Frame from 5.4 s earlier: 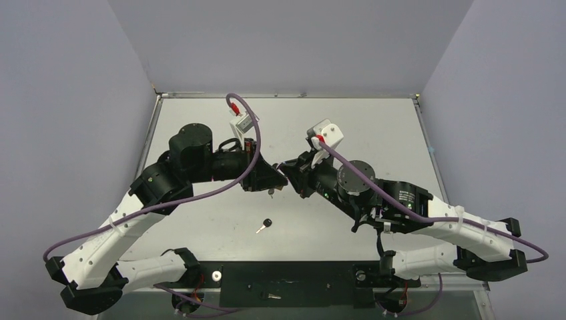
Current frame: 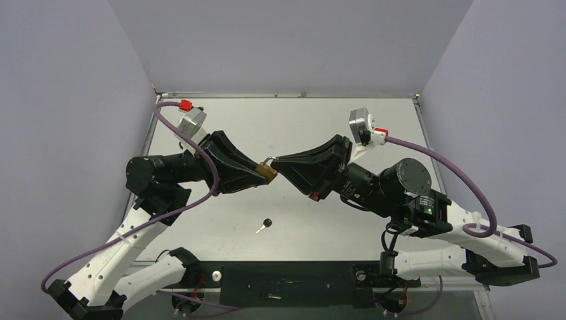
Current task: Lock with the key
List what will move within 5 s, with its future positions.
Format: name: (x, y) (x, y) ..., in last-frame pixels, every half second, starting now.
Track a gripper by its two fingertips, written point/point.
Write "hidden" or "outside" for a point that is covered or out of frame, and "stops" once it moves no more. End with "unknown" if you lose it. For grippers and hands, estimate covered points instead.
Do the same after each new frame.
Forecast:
brass padlock: (267, 169) (268, 171) (268, 173) (269, 175) (270, 177) (270, 179) (271, 181) (272, 183) (272, 185) stops
robot's left gripper: (269, 175)/(268, 176) (266, 159)/(266, 161) (272, 155)/(272, 157) (266, 151)/(266, 153) (265, 185)/(265, 187) (271, 196)/(270, 197) stops
robot's right gripper: (266, 166)/(266, 166) (265, 158)/(265, 158) (268, 155)/(268, 155) (270, 188)/(285, 172) (314, 171)/(320, 157) (298, 201)/(299, 181) (290, 193)/(291, 181) (289, 194)/(290, 182) (287, 190)/(287, 188) (284, 189)/(284, 189) (282, 189)/(282, 189)

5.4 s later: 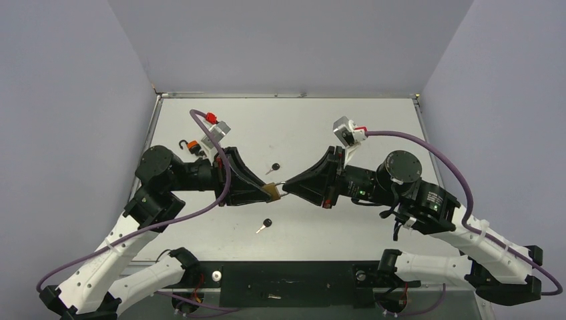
brass padlock: (274, 190) (275, 188) (276, 185) (277, 183) (277, 181) (278, 178) (279, 176) (280, 173) (281, 171) (282, 169) (282, 166)
robot's left gripper: (276, 193)/(275, 194) (284, 181)/(284, 182) (285, 173)/(285, 174) (286, 172)/(286, 173) (285, 173)/(285, 174) (281, 182)/(281, 183) (283, 186)/(283, 187) (288, 187)/(287, 188) (286, 180)/(286, 181) (287, 176)/(287, 177) (288, 168)/(288, 169)
robot's right gripper: (279, 187)/(279, 187) (283, 171)/(283, 171) (285, 165)/(285, 165) (285, 164)/(285, 164) (283, 167)/(283, 167) (280, 180)/(280, 180) (280, 184)/(280, 184) (280, 183)/(280, 183) (278, 177)/(278, 177) (278, 174)/(278, 174) (275, 166)/(275, 166)

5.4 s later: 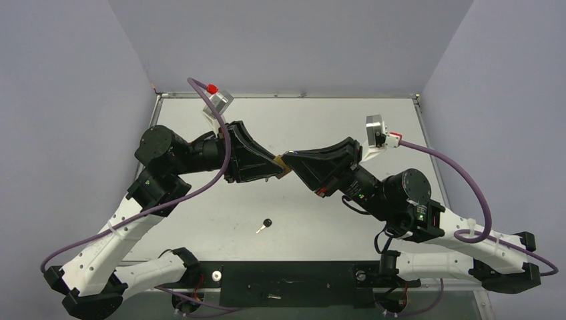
robot's left gripper: (289, 163)/(289, 164) (292, 160)/(292, 161) (294, 168)/(294, 168) (264, 201)/(264, 203) (263, 221)/(263, 223) (268, 225)/(267, 226) (269, 222)/(269, 223) (271, 219)/(271, 220) (270, 214)/(271, 215) (274, 204)/(275, 205) (279, 194)/(279, 195)
robot's right gripper: (275, 163)/(275, 162) (275, 159)/(275, 159) (275, 173)/(283, 164) (301, 192)/(310, 177) (283, 219)/(283, 208) (279, 214)/(281, 205) (280, 214)/(281, 208) (281, 211)/(281, 211) (280, 207)/(280, 207) (280, 197)/(280, 197) (283, 187)/(283, 187)

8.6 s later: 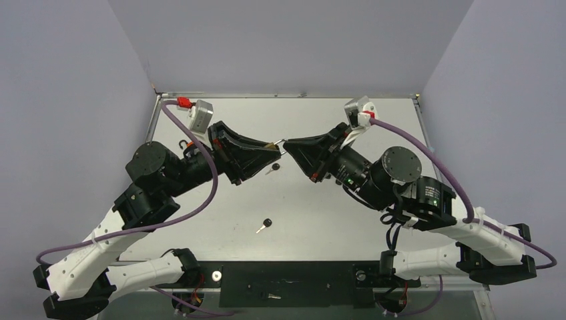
brass padlock: (275, 149) (274, 149) (273, 149) (273, 150) (272, 150) (272, 153) (273, 157) (274, 161) (274, 165) (275, 168) (276, 172)
robot's left gripper: (286, 150)/(286, 151) (283, 156)/(283, 157) (286, 184)/(287, 186) (287, 175)/(289, 178) (283, 158)/(288, 165) (274, 150)/(275, 159) (269, 144)/(270, 155) (272, 147)/(273, 149) (278, 159)/(279, 160) (275, 194)/(275, 195) (277, 190)/(277, 191)
robot's right gripper: (277, 149)/(277, 149) (262, 151)/(262, 151) (272, 177)/(272, 177) (276, 167)/(276, 167) (273, 149)/(273, 149) (283, 139)/(283, 139) (276, 137)/(276, 137) (271, 137)/(271, 137) (282, 151)/(292, 147) (304, 170)/(317, 161) (287, 183)/(298, 176)

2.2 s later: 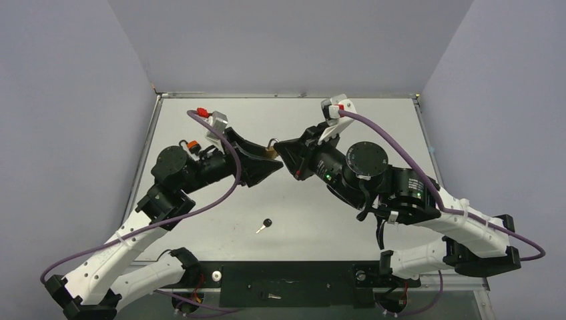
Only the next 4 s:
brass padlock: (272, 150) (272, 154) (273, 158) (274, 162) (275, 166) (275, 170) (276, 173) (277, 177) (278, 181)
robot's left gripper: (278, 153)/(282, 161) (271, 148)/(273, 158) (271, 144)/(272, 154) (272, 148)/(272, 149) (278, 170)/(278, 171) (274, 195)/(275, 196) (277, 190)/(278, 191) stops
robot's right gripper: (274, 146)/(274, 146) (284, 137)/(284, 137) (271, 137)/(271, 137) (271, 136)/(271, 136) (288, 163)/(306, 153) (298, 178)/(311, 169) (289, 180)/(299, 173) (284, 178)/(294, 172) (283, 177)/(288, 173)

